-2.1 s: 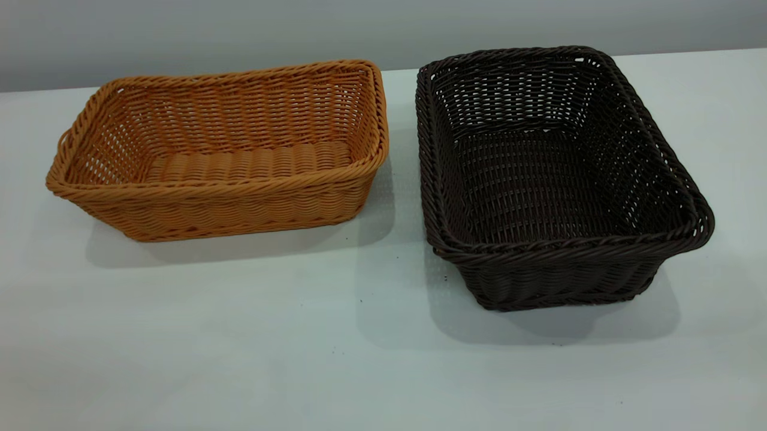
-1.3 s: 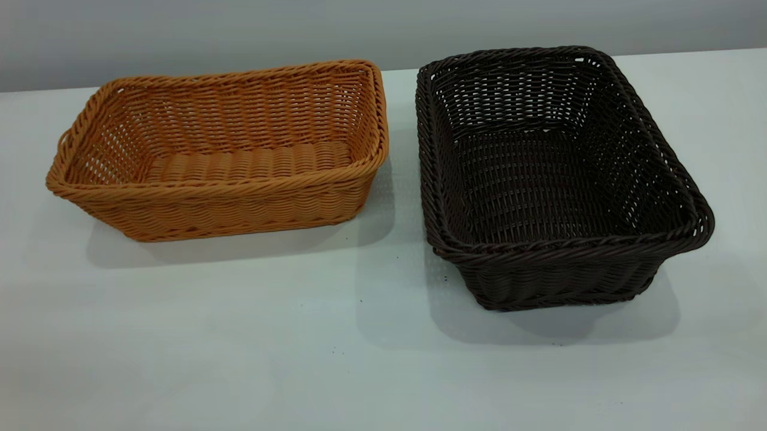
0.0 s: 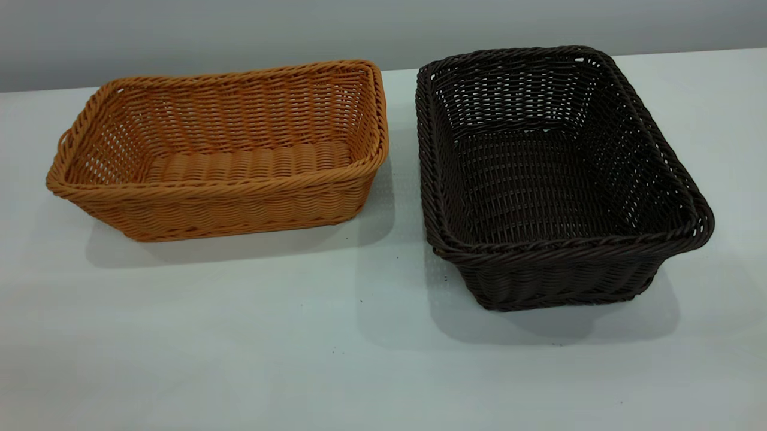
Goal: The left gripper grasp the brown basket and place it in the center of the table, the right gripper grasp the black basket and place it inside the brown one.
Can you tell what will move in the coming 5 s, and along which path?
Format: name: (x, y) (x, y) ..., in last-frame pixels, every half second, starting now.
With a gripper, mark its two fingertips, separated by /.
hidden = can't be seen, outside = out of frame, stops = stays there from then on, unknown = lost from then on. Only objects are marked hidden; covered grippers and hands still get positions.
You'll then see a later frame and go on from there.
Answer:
robot's left gripper: outside outside outside outside (8, 90)/(47, 117) (60, 106)/(96, 136) (95, 108)/(130, 140) (95, 108)/(130, 140) (115, 111)/(149, 144) stops
robot's right gripper: outside outside outside outside outside/(677, 73) (522, 171)/(548, 244) (514, 236)/(538, 299) (532, 230)/(554, 289) (531, 252)/(550, 307) (549, 231)/(565, 283) (549, 260)/(565, 308)

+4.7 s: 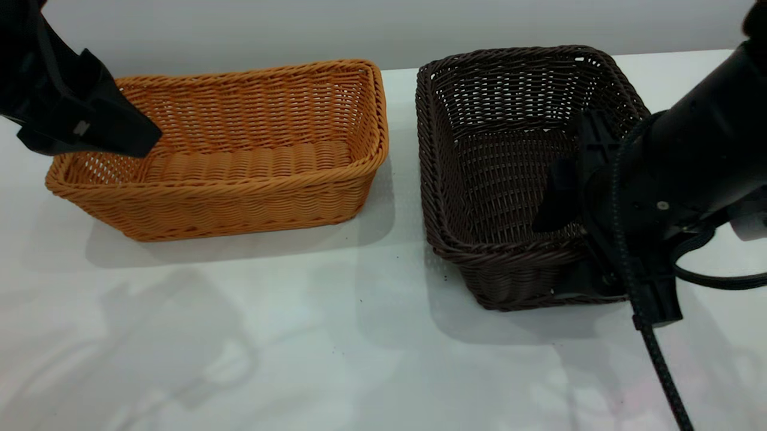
brown wicker basket: (224, 151) (224, 151) (224, 151) (224, 151) (224, 151) (224, 151) (224, 151) (224, 151) (221, 153) (220, 168) (295, 204)
black wicker basket: (555, 178) (558, 178) (554, 174) (538, 174) (543, 142) (554, 103) (554, 55) (536, 12) (521, 0) stops
robot's left gripper: (117, 109)/(150, 142) (118, 112)/(151, 143) (120, 113)/(152, 143) (120, 111)/(152, 141) (132, 103)/(165, 133) (144, 124)/(176, 155) (194, 132)/(218, 164) (211, 177)/(224, 211) (220, 191)/(229, 222) (225, 212)/(227, 220) (297, 278)/(298, 288)
robot's right gripper: (542, 239)/(557, 289) (552, 270)/(569, 319) (526, 290)/(538, 321) (506, 261)/(519, 293) (509, 214)/(525, 247) (529, 172)/(545, 205) (583, 153)/(607, 183) (572, 55)/(596, 85) (563, 38)/(587, 68) (571, 44)/(596, 73) outside

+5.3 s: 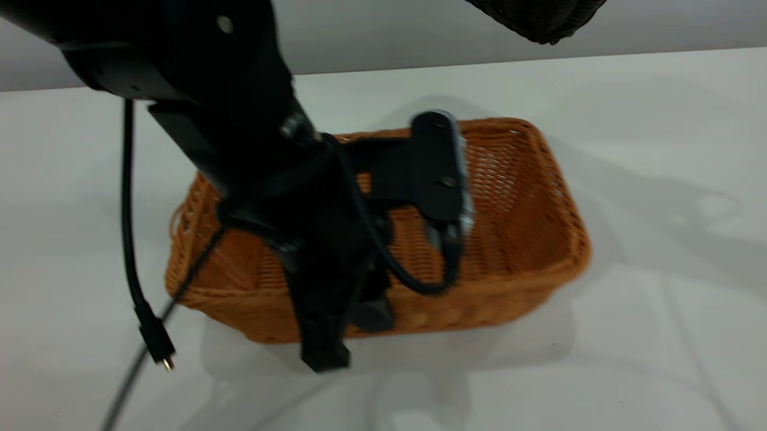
black wicker basket: (521, 0) (521, 0) (509, 0) (490, 0) (457, 21) (396, 65) (351, 116) (354, 157) (368, 177) (388, 191) (379, 188)
robot's left gripper: (381, 316)/(381, 328) (400, 327)/(400, 340) (390, 300)/(391, 367) (429, 236)/(428, 332) outside/(420, 64) outside outside outside outside outside outside
robot's right gripper: outside outside outside outside/(628, 21) (592, 56)/(619, 76) (562, 78)/(588, 90) (522, 139)/(549, 148) (521, 184)/(547, 191) (520, 200)/(545, 205) (534, 205)/(559, 210) (532, 204)/(557, 208)

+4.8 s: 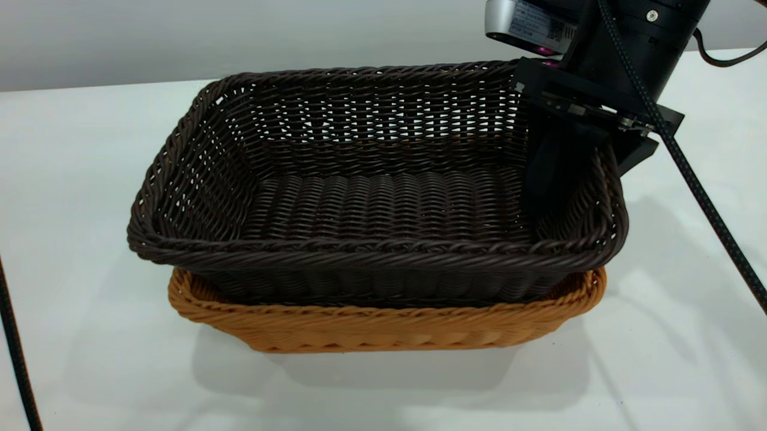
robot's right gripper: (533, 205)/(559, 210) (514, 196)/(548, 203) (508, 199)/(561, 212) (509, 145)/(561, 153) (550, 134)/(604, 133) (542, 0)/(590, 11) outside outside stops

